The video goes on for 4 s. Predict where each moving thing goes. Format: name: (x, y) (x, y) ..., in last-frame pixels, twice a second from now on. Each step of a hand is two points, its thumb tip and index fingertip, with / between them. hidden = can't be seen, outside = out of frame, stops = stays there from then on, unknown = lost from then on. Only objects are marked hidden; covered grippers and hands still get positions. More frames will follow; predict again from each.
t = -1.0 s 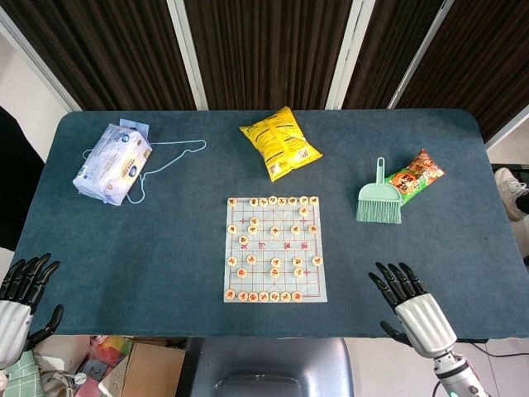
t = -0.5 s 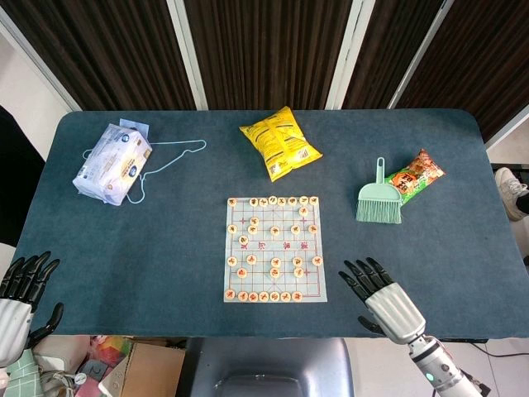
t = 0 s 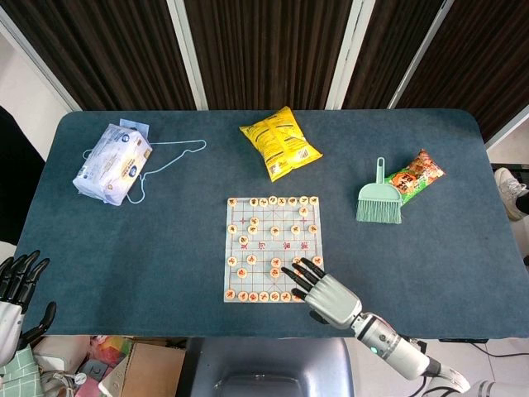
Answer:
round xiangqi piece with red character: (297, 296) (297, 296) (297, 296) (297, 296) (299, 294) (314, 279) (322, 270) stops
right robot hand: (310, 313)/(292, 291) (308, 303)/(294, 284) (304, 302)/(291, 284) (301, 301)/(290, 285) (303, 298)/(292, 283) (318, 285)/(309, 268) (325, 276)/(317, 259) (324, 277)/(314, 258) (326, 279)/(313, 256)

